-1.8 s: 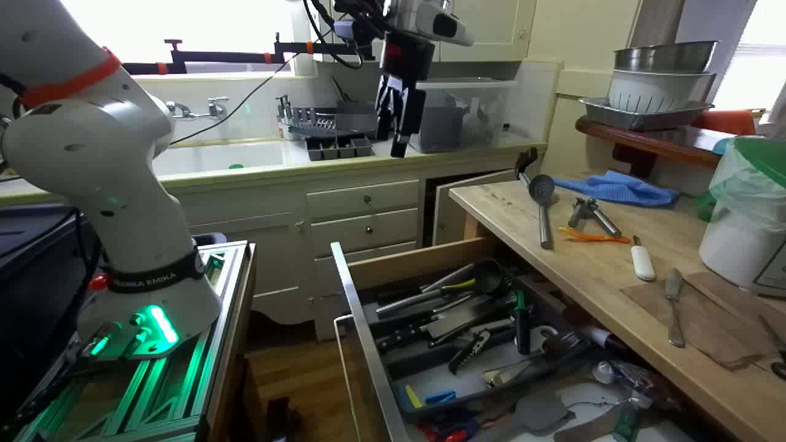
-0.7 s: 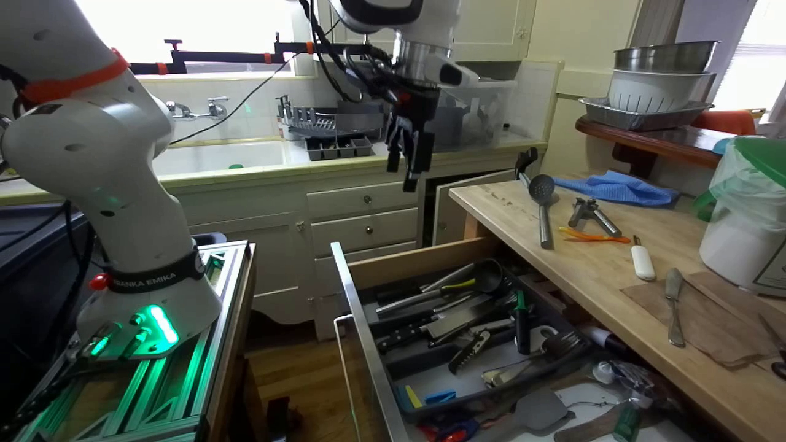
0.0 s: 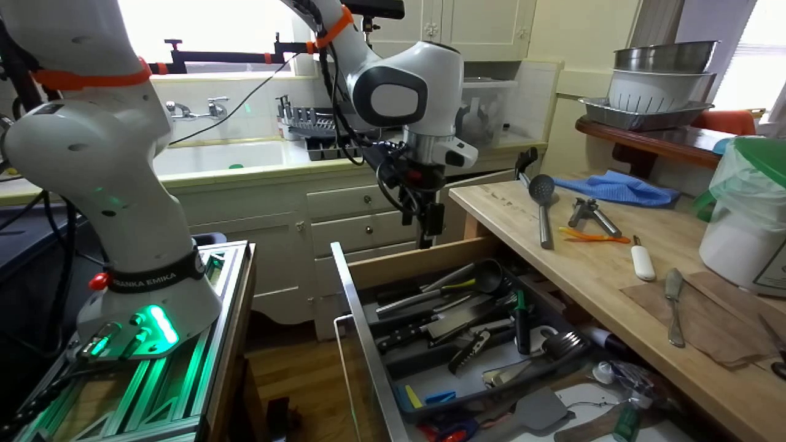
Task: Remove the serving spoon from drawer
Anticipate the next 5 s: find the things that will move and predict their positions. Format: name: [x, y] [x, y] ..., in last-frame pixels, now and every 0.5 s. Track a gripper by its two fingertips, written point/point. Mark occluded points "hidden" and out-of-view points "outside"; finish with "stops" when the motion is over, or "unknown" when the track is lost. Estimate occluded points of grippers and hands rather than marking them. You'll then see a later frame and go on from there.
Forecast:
black serving spoon with grey handle: [445, 290] [445, 290] [445, 290] [445, 290] [445, 290] [445, 290] [445, 290] [446, 288] [448, 285] [433, 261] [407, 244]
gripper: [424, 247]/[407, 226] [427, 253]/[411, 230] [432, 270]/[418, 244] [429, 287]/[416, 260] [433, 294]/[422, 273] [431, 298]/[421, 282] [428, 302]/[419, 288] [426, 303]/[418, 291] [429, 297]/[425, 290] [413, 266]/[411, 258] [380, 243]/[381, 234]

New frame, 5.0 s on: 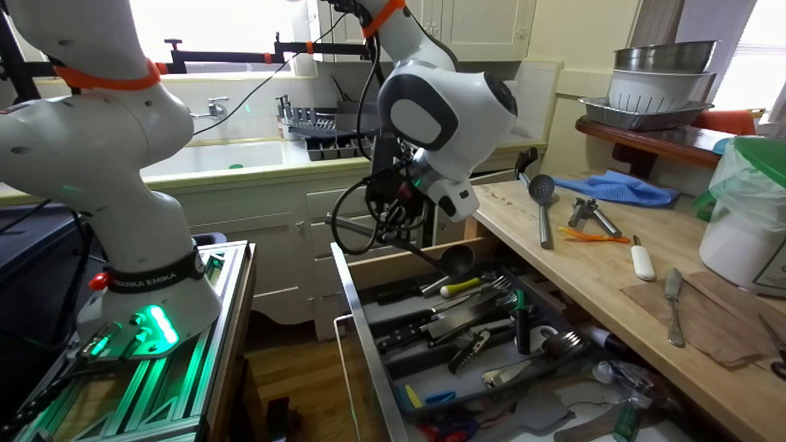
black serving spoon with grey handle: [407, 244] [439, 219] [499, 207] [542, 199] [563, 199] [614, 198] [623, 203] [622, 212] [621, 223] [623, 232] [630, 241]
gripper: [380, 243]/[381, 234] [407, 216]/[407, 209] [467, 215]/[461, 210] [528, 205]/[517, 203] [545, 206]/[534, 205] [611, 210]/[597, 210] [623, 213]/[609, 213] [621, 225]/[608, 224] [619, 234]/[606, 233] [623, 242]/[610, 241] [626, 250]/[610, 248]

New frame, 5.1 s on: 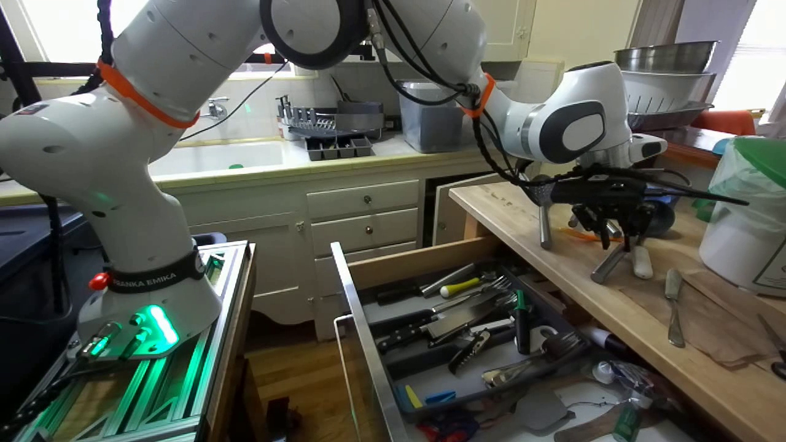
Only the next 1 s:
gripper: [629, 249]/[609, 248] [644, 222]/[595, 218] [583, 163]/[541, 152]

